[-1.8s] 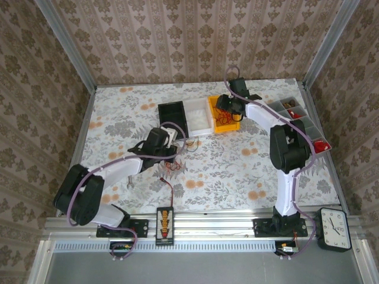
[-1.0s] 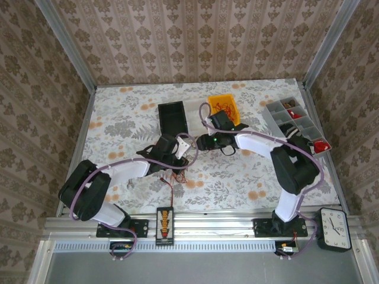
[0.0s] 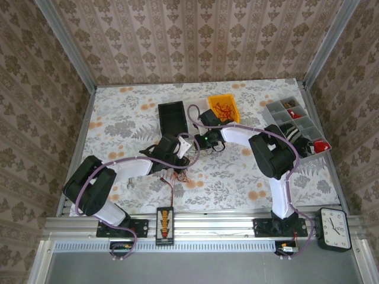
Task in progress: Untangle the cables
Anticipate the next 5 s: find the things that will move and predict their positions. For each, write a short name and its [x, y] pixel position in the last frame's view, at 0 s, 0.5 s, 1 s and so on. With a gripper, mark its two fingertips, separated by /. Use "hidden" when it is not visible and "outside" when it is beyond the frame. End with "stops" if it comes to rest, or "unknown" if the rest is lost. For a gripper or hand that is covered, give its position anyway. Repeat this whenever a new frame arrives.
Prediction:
thin black cable: [200, 151] [211, 154] [217, 154] [213, 155] [210, 161] [209, 165] [208, 167] [208, 166] [211, 160] [218, 148] [237, 141]
robot's left gripper: [187, 162]/[188, 162] [179, 155]/[188, 159] [179, 156]/[188, 161] [185, 157]/[188, 159] stops
robot's right gripper: [196, 147]/[197, 147] [228, 140]/[228, 140] [272, 133]/[272, 133] [226, 148]/[227, 148] [209, 155]/[215, 153] [204, 162]/[210, 159] [201, 163]/[208, 159] [200, 171]/[207, 166] [205, 166]/[206, 165] [241, 143]/[242, 143] [265, 133]/[266, 134]

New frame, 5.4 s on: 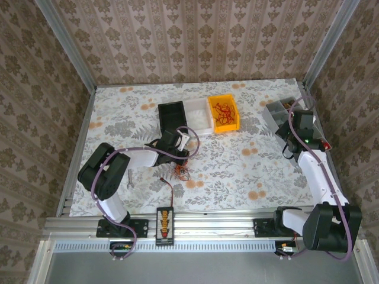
thin black cable: [281, 133] [253, 123] [220, 121] [200, 124] [200, 129] [200, 129] [203, 126] [204, 123] stops
robot's left gripper: [186, 155]/[187, 155] [181, 133]/[191, 137] [155, 137]/[168, 137] [153, 141]/[166, 141] [153, 142]/[166, 142] [154, 143]/[167, 143] [155, 142]/[168, 142] [156, 143]/[169, 143] [157, 142]/[170, 142] [165, 148]/[178, 151] [177, 161]/[185, 165]
robot's right gripper: [286, 129]/[287, 129] [248, 107]/[249, 107] [209, 101]/[211, 101] [205, 91]/[207, 91] [199, 112]/[205, 112] [197, 140]/[206, 139] [199, 138]/[200, 138] [198, 111]/[199, 111] [200, 109]/[205, 108] [212, 113]/[220, 111] [213, 130]/[221, 128]

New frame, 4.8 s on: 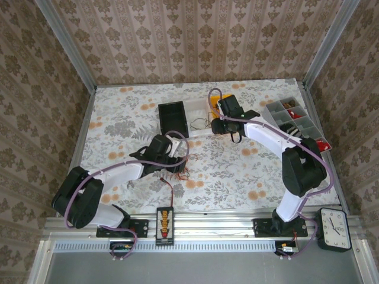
thin black cable: [182, 169] [183, 169] [187, 158] [189, 155] [189, 154] [187, 154] [183, 145] [186, 141] [187, 140] [187, 140] [191, 140]
orange cable: [182, 166] [183, 167] [186, 157] [187, 154] [187, 153] [185, 150] [182, 136] [185, 134] [185, 134] [185, 134] [189, 137]
robot's left gripper: [172, 158]/[183, 163] [185, 160]/[185, 160] [187, 146]/[187, 146] [190, 145]/[190, 145] [189, 144]/[190, 144] [186, 143]/[186, 143] [180, 134]/[180, 134] [183, 130]/[183, 130] stops
robot's right gripper: [215, 127]/[223, 125] [211, 141]/[219, 140] [204, 152]/[209, 151] [196, 152]/[198, 151] [193, 154]/[196, 153] [195, 153]/[198, 152] [198, 144]/[201, 144] [195, 142]/[197, 142] [191, 139]/[194, 140] [187, 139]/[189, 140] [192, 142]/[193, 142]

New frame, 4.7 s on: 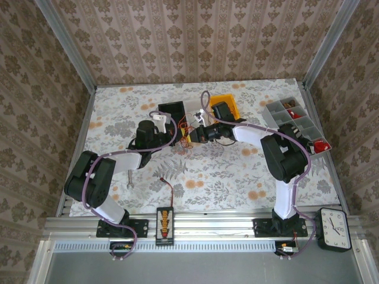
thin black cable: [187, 140] [194, 141] [202, 142] [210, 143] [216, 145] [219, 145] [215, 148] [210, 151] [219, 149] [228, 146] [226, 147]
orange cable: [185, 134] [191, 140] [198, 146] [204, 151] [199, 152] [194, 151] [195, 151] [196, 151] [195, 150] [194, 150] [174, 147]
robot's left gripper: [183, 130]/[183, 130] [182, 133]/[182, 133] [184, 146]/[189, 148] [198, 149]/[202, 152] [196, 154]/[196, 154] [187, 154]/[187, 154] [191, 155]/[191, 155] [191, 155]/[191, 155] [191, 155]/[191, 155] [186, 151]/[186, 151] [160, 151]/[160, 151]
robot's right gripper: [187, 140]/[187, 140] [200, 142]/[201, 142] [216, 140]/[216, 140] [217, 141]/[217, 141] [240, 135]/[240, 135] [271, 139]/[271, 139] [223, 142]/[224, 142] [201, 141]/[208, 141] [208, 146]/[209, 146] [260, 146]/[261, 146] [276, 148]/[276, 148]

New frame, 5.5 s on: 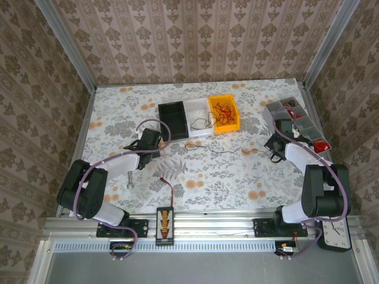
thin black cable: [221, 150] [204, 147] [201, 147] [202, 148] [208, 149] [222, 146] [236, 143] [231, 146] [229, 146] [245, 150] [212, 117]
orange cable: [162, 147] [182, 150] [186, 151] [186, 151] [183, 150] [189, 150] [194, 150] [189, 153] [189, 153] [184, 156] [184, 153]
robot's left gripper: [148, 148]/[148, 148] [174, 152]/[174, 152] [177, 152]/[177, 152] [177, 152]/[177, 152] [166, 149]/[166, 149] [174, 152]/[174, 152] [177, 152]/[188, 157] [201, 136]/[209, 144] [209, 145]/[209, 145] [196, 145]/[196, 145] [177, 124]/[188, 127]
robot's right gripper: [275, 147]/[275, 147] [218, 136]/[219, 136] [199, 142]/[208, 140] [196, 147]/[202, 144] [221, 147]/[222, 147] [241, 141]/[241, 142] [239, 139]/[240, 140] [234, 142]/[235, 142] [233, 143]/[234, 143] [248, 144]/[249, 144] [218, 112]/[218, 112]

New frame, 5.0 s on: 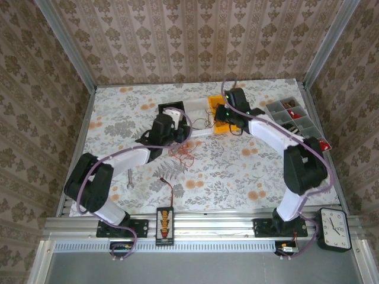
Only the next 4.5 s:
thin black cable: [212, 117] [199, 115] stops
orange cable: [184, 153] [184, 153] [185, 153] [185, 154] [188, 152] [192, 145] [192, 148] [191, 156] [193, 152] [193, 148]
robot's left gripper: [178, 125]/[188, 127] [166, 138]/[177, 140] [179, 152]/[188, 156] [185, 156]/[192, 161] [191, 156]/[191, 157] [194, 133]/[194, 133] [197, 133]/[197, 133] [199, 134]/[199, 134] [189, 119]/[189, 119] [192, 122]/[192, 122]
robot's right gripper: [218, 113]/[219, 113] [203, 107]/[210, 108] [208, 132]/[215, 132] [212, 135]/[219, 136] [213, 136]/[219, 136] [207, 140]/[213, 140] [196, 145]/[201, 144] [192, 146]/[192, 146] [207, 152]/[208, 152] [207, 149]/[214, 147]

